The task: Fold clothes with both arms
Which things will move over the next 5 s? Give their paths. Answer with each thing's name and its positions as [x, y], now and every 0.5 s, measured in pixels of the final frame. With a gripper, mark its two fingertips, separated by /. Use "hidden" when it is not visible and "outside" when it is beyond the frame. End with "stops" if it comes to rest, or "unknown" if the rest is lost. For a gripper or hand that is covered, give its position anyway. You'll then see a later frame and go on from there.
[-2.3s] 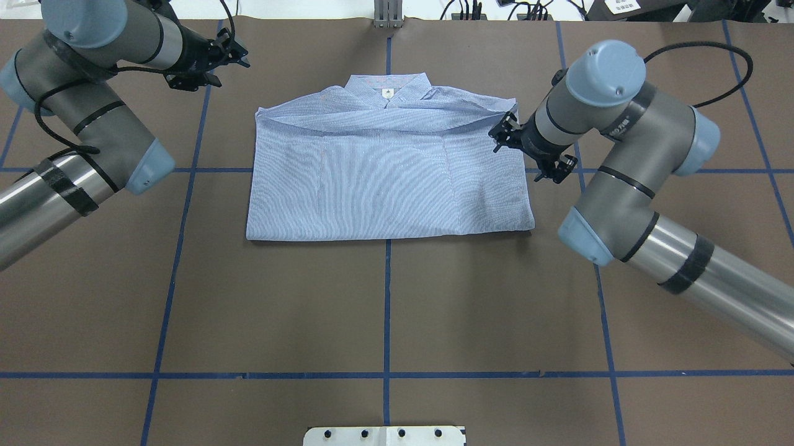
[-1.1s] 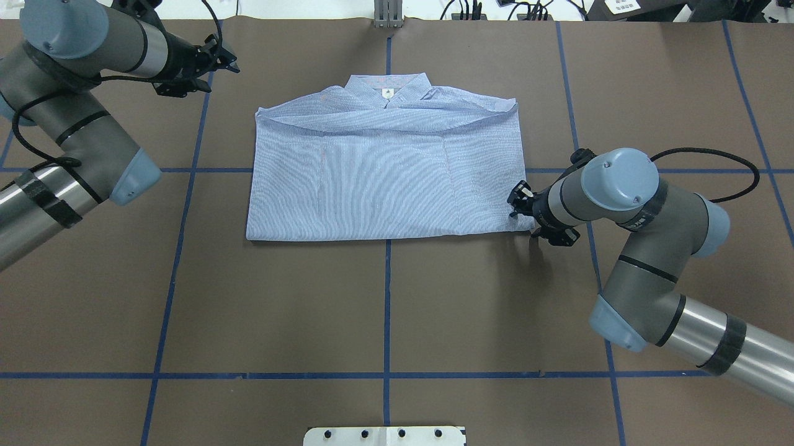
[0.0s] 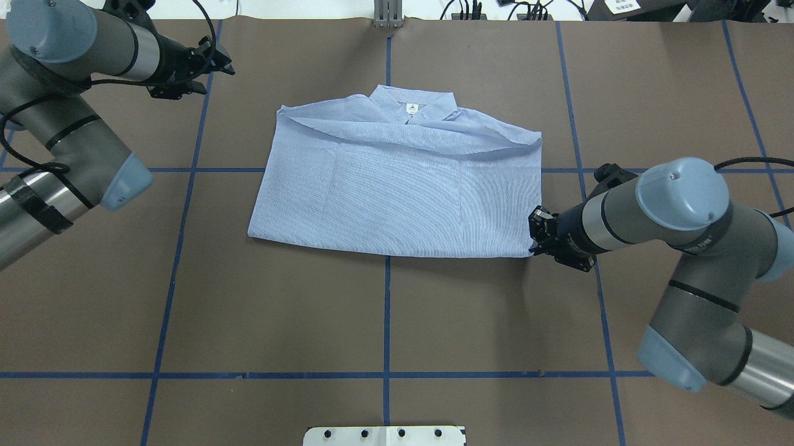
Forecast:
light blue striped shirt: [401, 178] [430, 248] [442, 292] [442, 292] [442, 292] [442, 292] [441, 290] [441, 288] [402, 252] [366, 218] [365, 217]
robot's left gripper: [206, 89]/[231, 71] [209, 90]/[236, 72] [221, 115]/[250, 93] [252, 197]/[282, 173] [274, 243]/[303, 221] [268, 249]/[297, 229] [278, 245]/[290, 236] [281, 230]/[282, 230] [271, 150]/[272, 149] [281, 78]/[281, 78] [262, 78]/[285, 64]
robot's right gripper: [532, 251]/[533, 252] [517, 382]/[518, 383] [500, 429]/[522, 444] [515, 295]/[558, 335] [528, 241]/[568, 278] [528, 238]/[568, 275] [528, 238]/[567, 274] [523, 235]/[563, 272] [521, 234]/[561, 271] [496, 228]/[535, 263] [452, 231]/[491, 264]

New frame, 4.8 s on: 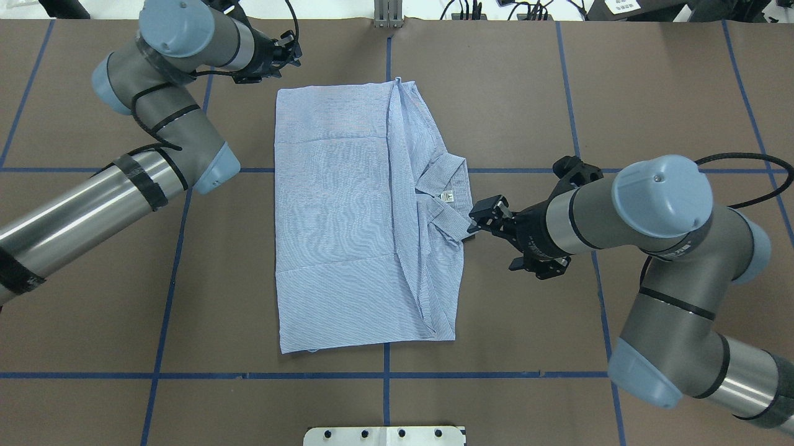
robot's left gripper: [279, 73]/[293, 64] [225, 86]/[253, 70] [211, 90]/[238, 74] [209, 93]/[237, 77] [209, 93]/[238, 77] [209, 91]/[238, 75] [200, 94]/[229, 78] [194, 98]/[222, 82] stops
robot's right gripper: [469, 230]/[508, 264] [423, 259]/[469, 281] [404, 291]/[453, 288] [404, 292]/[450, 283] [448, 295]/[493, 282] [497, 294]/[542, 275] [437, 265]/[483, 247] [418, 256]/[460, 239] [454, 232]/[494, 213] [500, 211]/[539, 189] [467, 189]/[509, 170]

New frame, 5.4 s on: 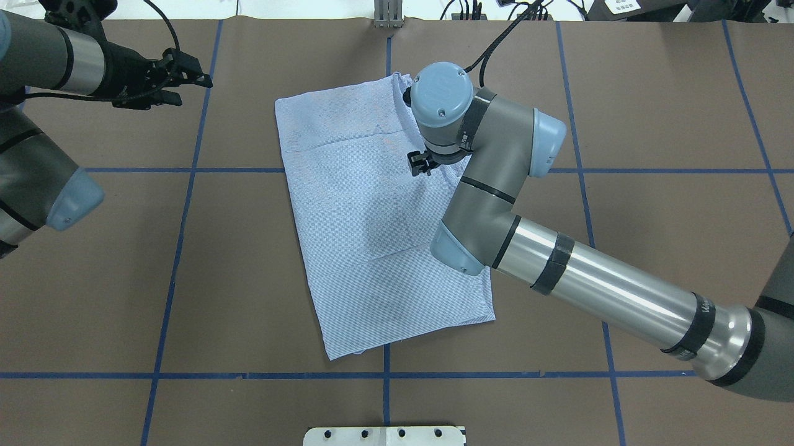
robot's right gripper: [430, 171]/[471, 155] [436, 160]/[476, 145] [483, 137]/[521, 120] [478, 144]/[522, 137] [462, 199]/[506, 214] [452, 258]/[490, 287] [466, 279]/[501, 311] [468, 285]/[499, 315] [468, 292]/[499, 322] [474, 299]/[495, 318] [481, 307]/[482, 308]

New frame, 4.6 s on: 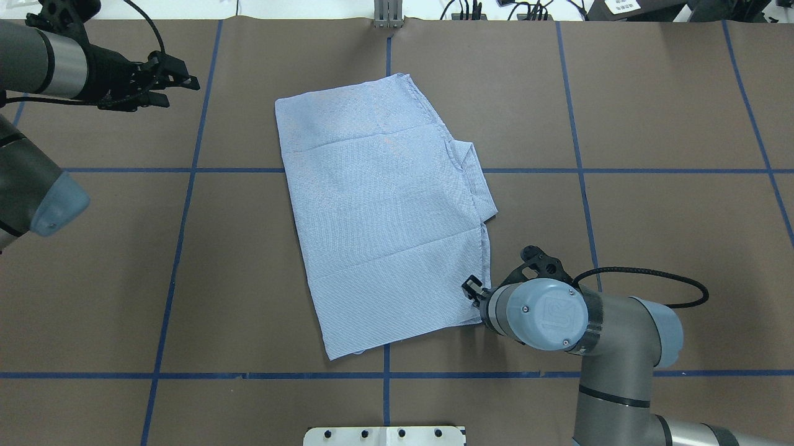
light blue striped shirt: [382, 217] [384, 222] [385, 228] [387, 233] [387, 236] [387, 237] [387, 237] [387, 237] [387, 241] [387, 244] [382, 208]
robot's left gripper: [169, 101]/[197, 85] [169, 100]/[197, 85] [172, 103]/[200, 85] [232, 198]/[256, 173] [269, 296]/[294, 273] [281, 347]/[306, 326] [287, 363]/[307, 347] [295, 360]/[301, 356] [302, 361]/[302, 361] [296, 354]/[296, 353] [279, 244]/[279, 244]
robot's right gripper: [475, 300]/[493, 317] [481, 307]/[482, 308] [472, 323]/[473, 324] [461, 348]/[462, 349] [461, 354]/[463, 355] [459, 353]/[461, 354] [460, 353]/[461, 354] [460, 353]/[461, 354] [459, 354]/[460, 356] [469, 344]/[470, 345] [470, 257]/[472, 259]

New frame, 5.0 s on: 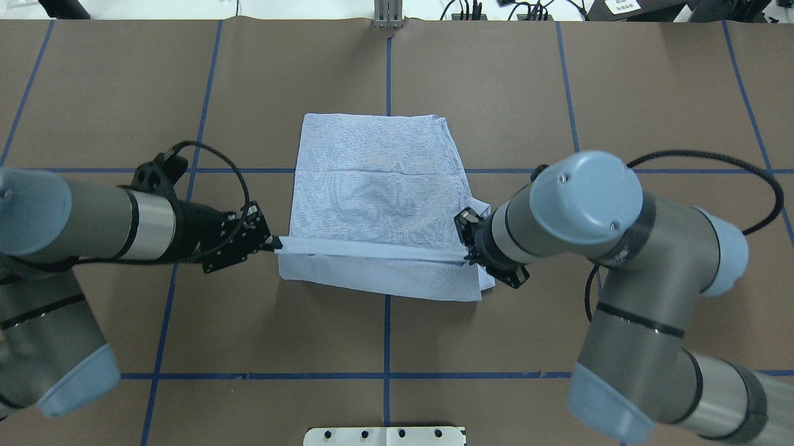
light blue striped shirt: [382, 208] [382, 192] [373, 173] [374, 167] [375, 160] [375, 153] stops
robot's left gripper: [279, 247]/[279, 246] [288, 156]/[288, 156] [282, 118]/[282, 118] [287, 94]/[287, 94] [294, 89]/[294, 88] [298, 82]/[298, 82] [288, 86]/[306, 71] [278, 73]/[297, 55] [204, 79]/[225, 65] [65, 93]/[90, 95] outside
robot's right gripper: [470, 260]/[471, 261] [466, 188]/[467, 189] [451, 134]/[452, 135] [449, 112]/[450, 113] [445, 105]/[446, 105] [448, 107]/[450, 109] [432, 95]/[458, 113] [423, 79]/[459, 104] [468, 84]/[508, 109] [580, 103]/[628, 116] [701, 131]/[748, 131]

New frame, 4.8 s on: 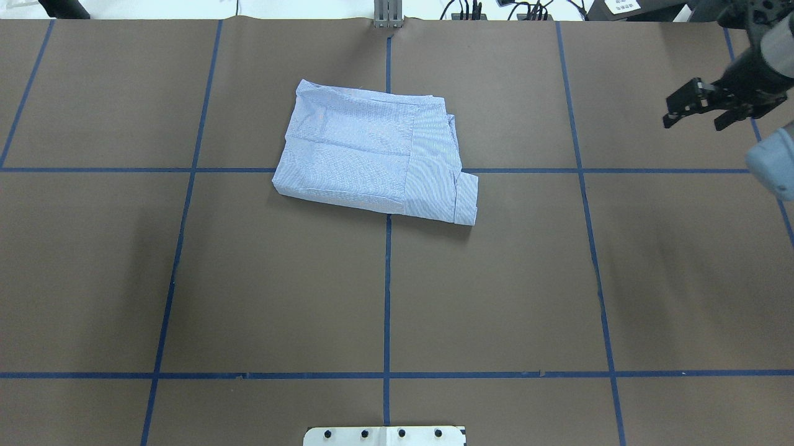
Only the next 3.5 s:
robot's right gripper: [665, 124]/[713, 126] [764, 140]/outside [782, 140]/outside [788, 142]/outside [792, 144]/outside [793, 149]/outside stops

